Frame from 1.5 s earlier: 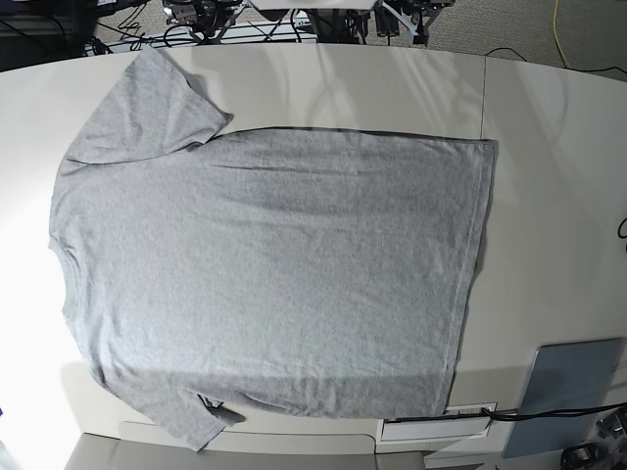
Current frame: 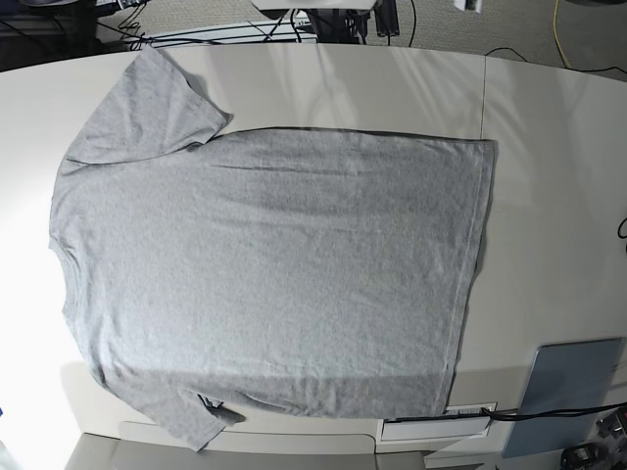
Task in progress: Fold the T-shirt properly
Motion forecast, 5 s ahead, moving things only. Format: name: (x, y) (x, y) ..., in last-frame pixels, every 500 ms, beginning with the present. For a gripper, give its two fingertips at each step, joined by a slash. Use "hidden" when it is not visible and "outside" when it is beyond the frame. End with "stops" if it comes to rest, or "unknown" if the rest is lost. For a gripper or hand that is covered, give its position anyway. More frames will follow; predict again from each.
grey T-shirt: (259, 264) (259, 264) (259, 264) (258, 265) (258, 267) (258, 267) (258, 267) (258, 268) (258, 268) (259, 254) (264, 214)
robot's left gripper: outside (506, 74)/(489, 63) (492, 145)/(475, 126) (469, 170)/(457, 150) (456, 169)/(455, 168) (457, 168)/(456, 166) (456, 168)/(456, 166) (456, 168)/(456, 166) (456, 167)/(455, 166) (458, 134)/(457, 133) (454, 78)/(454, 76)
robot's right gripper: outside (128, 25)/(119, 32) (114, 67)/(104, 75) (91, 69)/(83, 76) (95, 76)/(77, 92) (88, 88)/(77, 107) (109, 96)/(102, 114) (125, 116)/(116, 134) (124, 120)/(123, 121) (104, 101)/(103, 102) (97, 50)/(96, 51)

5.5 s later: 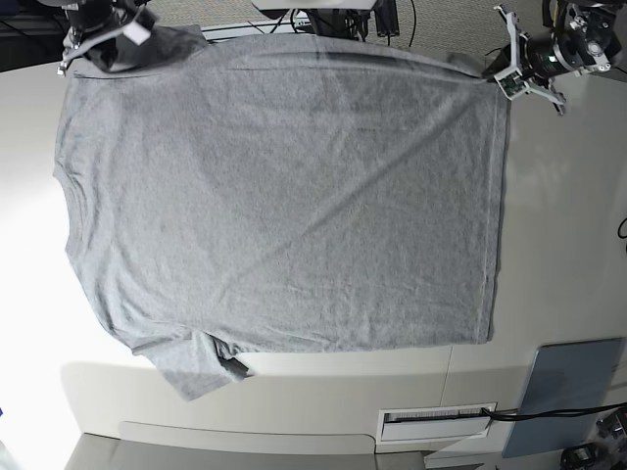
grey T-shirt: (274, 197) (277, 228) (276, 234) (276, 238) (277, 241) (277, 244) (277, 244) (277, 244) (281, 226) (287, 197) (293, 167)
robot's left gripper: (486, 81)/(485, 79) (502, 137)/(501, 136) (493, 168)/(491, 167) (500, 193)/(498, 192) (502, 213)/(501, 212) (513, 221)/(487, 202) (497, 199)/(482, 190) (488, 175)/(488, 175) (477, 150)/(477, 149) (485, 93)/(484, 93) (515, 89)/(515, 89)
robot's right gripper: (97, 57)/(96, 59) (92, 147)/(91, 148) (122, 190)/(121, 191) (116, 216)/(115, 217) (116, 216)/(116, 217) (125, 207)/(111, 222) (103, 205)/(93, 209) (113, 164)/(112, 164) (108, 137)/(107, 137) (90, 83)/(89, 83) (83, 92)/(82, 92)

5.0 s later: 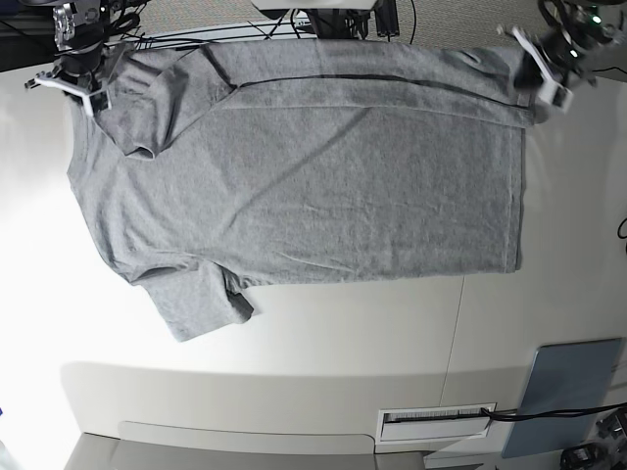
grey T-shirt: (293, 167) (293, 167) (293, 167) (293, 167) (293, 167) (293, 167) (293, 167) (294, 168) (294, 167) (293, 152) (293, 130)
robot's left gripper: (515, 89)/(515, 89) (539, 174)/(513, 164) (527, 248)/(504, 245) (525, 263)/(504, 264) (495, 262)/(493, 262) (492, 261)/(490, 261) (492, 261)/(490, 261) (492, 261)/(490, 260) (497, 264)/(494, 264) (491, 241)/(489, 240) (518, 195)/(516, 194)
robot's right gripper: (83, 92)/(82, 92) (78, 149)/(60, 154) (108, 217)/(88, 220) (108, 214)/(88, 217) (124, 221)/(95, 229) (141, 268)/(111, 275) (176, 294)/(148, 295) (169, 288)/(157, 288) (164, 293)/(162, 293) (129, 286)/(127, 287) (114, 202)/(112, 203)

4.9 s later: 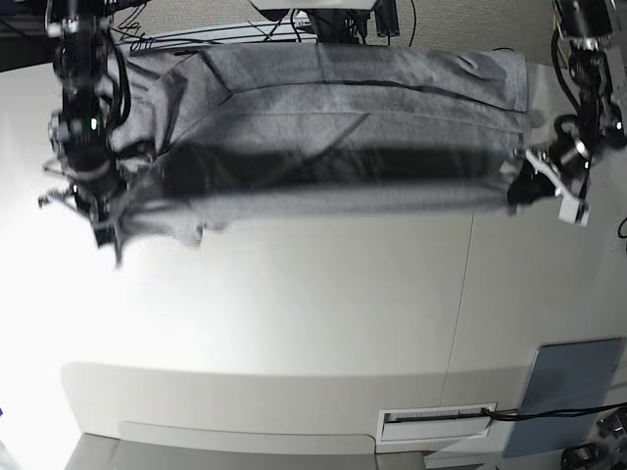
grey T-shirt: (293, 132) (294, 120) (295, 116) (295, 116) (295, 116) (296, 116) (298, 116) (328, 120) (308, 120) (279, 120) (272, 120)
robot's left gripper: (517, 211)/(515, 211) (512, 160)/(510, 159) (513, 151)/(511, 151) (513, 146)/(511, 145) (524, 150)/(512, 146) (538, 138)/(517, 134) (513, 128)/(509, 127) (556, 154)/(551, 153) (450, 150)/(445, 148) (327, 150)/(321, 147) (283, 160)/(261, 139)
robot's right gripper: (115, 221)/(113, 221) (109, 144)/(107, 144) (105, 104)/(103, 105) (114, 98)/(94, 106) (115, 103)/(95, 111) (116, 103)/(96, 112) (117, 105)/(97, 113) (115, 139)/(94, 147) (119, 143)/(98, 150) stops

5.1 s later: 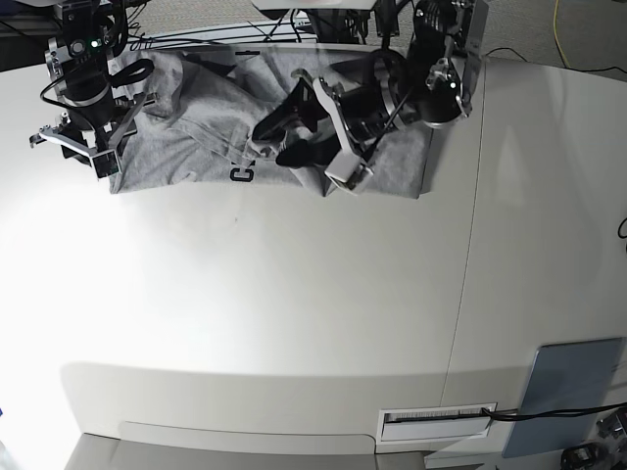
robot's left gripper: (280, 163)/(258, 142) (325, 106)/(309, 76) (316, 98)/(304, 67) (352, 102)/(341, 76) (337, 111)/(336, 109) (314, 115)/(297, 83) (411, 182)/(386, 158) (431, 159)/(407, 140) stops
robot's right gripper: (118, 147)/(97, 154) (116, 147)/(96, 154) (105, 142)/(85, 148) (99, 141)/(78, 147) (98, 141)/(78, 147) (99, 142)/(78, 148) (100, 141)/(79, 146) (91, 109)/(71, 112) (113, 101)/(97, 101) (121, 101)/(99, 104) (137, 113)/(113, 111)

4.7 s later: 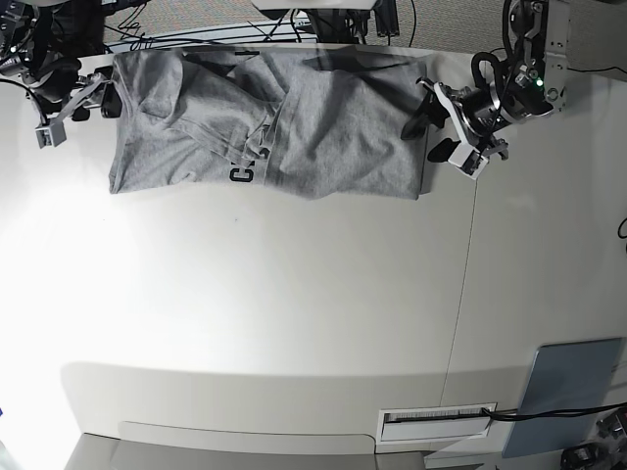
grey T-shirt: (270, 120) (271, 120) (276, 121) (288, 121) (300, 121) (314, 121) (329, 120) (344, 118) (353, 117) (351, 133) (368, 151)
robot's left gripper: (428, 160)/(404, 142) (427, 160)/(403, 142) (427, 160)/(404, 142) (427, 158)/(404, 140) (428, 155)/(405, 136) (433, 156)/(409, 138) (434, 155)/(410, 138) (456, 173)/(430, 159) (384, 111)/(383, 110) (400, 111)/(400, 110) (431, 209)/(430, 209)
robot's right gripper: (123, 103)/(96, 108) (156, 113)/(135, 110) (170, 108)/(167, 108) (138, 152)/(135, 153) (273, 138)/(270, 140) (361, 116)/(358, 119) (405, 86)/(391, 104) (391, 101)/(376, 120) (298, 192)/(298, 192) (289, 198)/(288, 198) (288, 160)/(288, 161)

